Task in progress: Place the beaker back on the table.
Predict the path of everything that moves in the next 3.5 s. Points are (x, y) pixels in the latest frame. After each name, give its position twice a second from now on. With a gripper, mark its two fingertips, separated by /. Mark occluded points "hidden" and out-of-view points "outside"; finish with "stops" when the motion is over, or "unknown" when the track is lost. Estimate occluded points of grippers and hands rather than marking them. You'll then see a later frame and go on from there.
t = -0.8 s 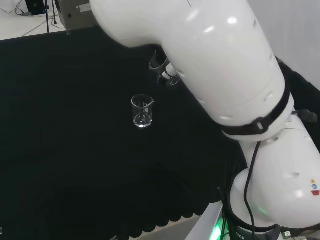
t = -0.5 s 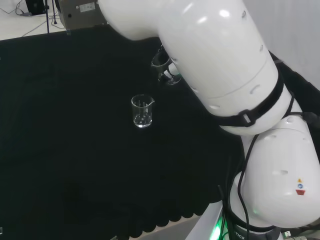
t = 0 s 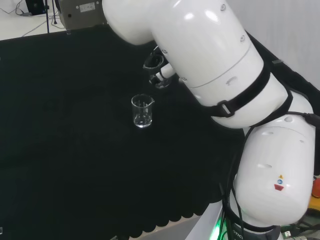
clear glass beaker: (158, 71) (146, 79) (141, 82) (141, 83) stops
robot gripper: (153, 81)/(154, 58) (142, 86)/(143, 65) (137, 89)/(138, 68) (137, 90)/(138, 70) (139, 91)/(139, 71) (141, 90)/(140, 71) (141, 89)/(141, 70) (141, 88)/(141, 70)

